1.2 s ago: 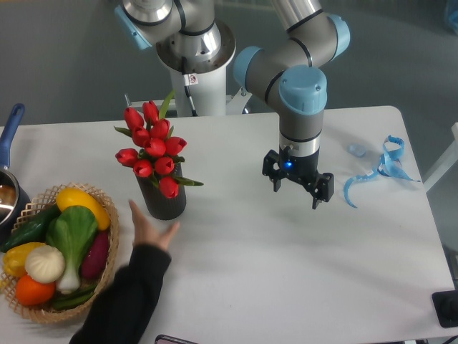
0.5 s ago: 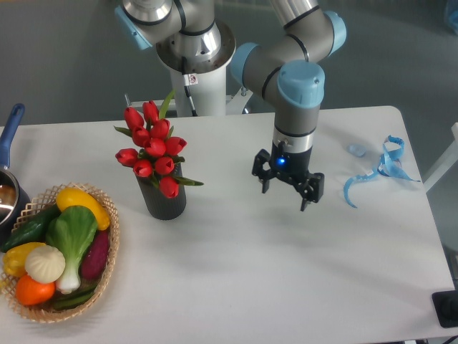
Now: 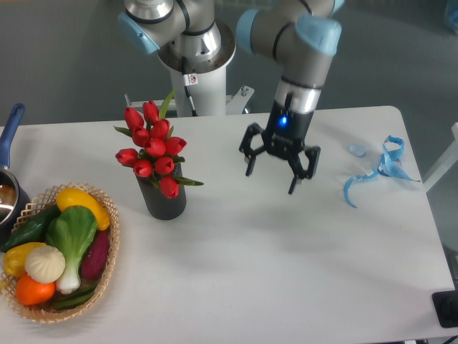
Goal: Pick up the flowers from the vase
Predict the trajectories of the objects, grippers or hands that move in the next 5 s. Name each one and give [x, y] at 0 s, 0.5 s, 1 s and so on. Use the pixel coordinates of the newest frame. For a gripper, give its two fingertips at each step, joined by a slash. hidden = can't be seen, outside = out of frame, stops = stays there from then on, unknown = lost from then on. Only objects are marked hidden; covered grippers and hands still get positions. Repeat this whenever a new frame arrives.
bouquet of red tulips: [153, 149] [153, 149] [152, 148] [149, 146] [150, 147] [152, 149] [152, 149] [149, 158] [151, 148] [162, 123] [205, 95]
gripper: [290, 190]/[251, 173] [258, 174]/[219, 155] [200, 173]/[168, 147] [190, 161]/[158, 136] [188, 153]/[156, 129] [183, 159]/[152, 134] [176, 173]/[146, 145] [153, 170]/[153, 170] [153, 157]/[153, 157] [154, 137]/[154, 137] [185, 108]/[185, 108]

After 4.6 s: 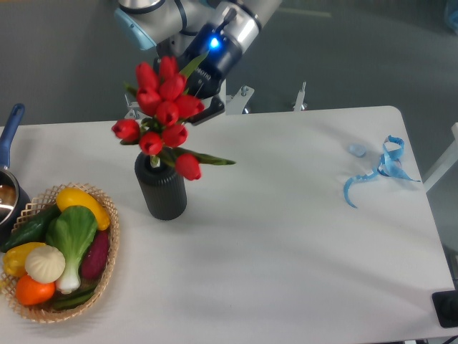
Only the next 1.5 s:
bouquet of red tulips: [165, 117] [216, 88] [282, 128] [318, 150]
gripper: [156, 131]/[156, 131] [199, 104]/[199, 104] [282, 133]/[282, 133] [313, 171]/[313, 171]

